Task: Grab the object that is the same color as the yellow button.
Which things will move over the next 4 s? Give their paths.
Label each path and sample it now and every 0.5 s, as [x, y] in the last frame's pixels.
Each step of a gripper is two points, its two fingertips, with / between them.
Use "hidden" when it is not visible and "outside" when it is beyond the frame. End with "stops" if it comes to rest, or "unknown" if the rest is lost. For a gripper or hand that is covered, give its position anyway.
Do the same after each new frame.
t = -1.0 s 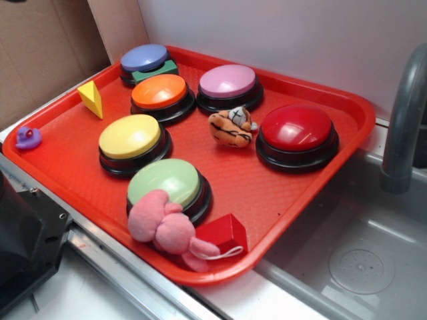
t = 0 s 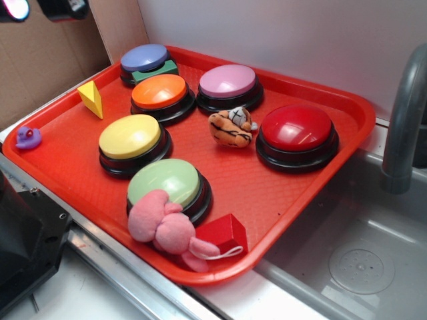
yellow triangular block: [91, 99] [91, 99] [91, 99] [92, 98] [93, 98] [94, 98] [101, 85] [114, 58] [121, 49]
robot's right gripper: [26, 20]/[74, 18] [57, 47]/[105, 37] [69, 67]/[113, 53] [70, 89]/[113, 75] [76, 106]/[117, 92] [86, 107]/[117, 95] [88, 99]/[112, 91] [117, 58]/[143, 53] [141, 47]/[166, 45]

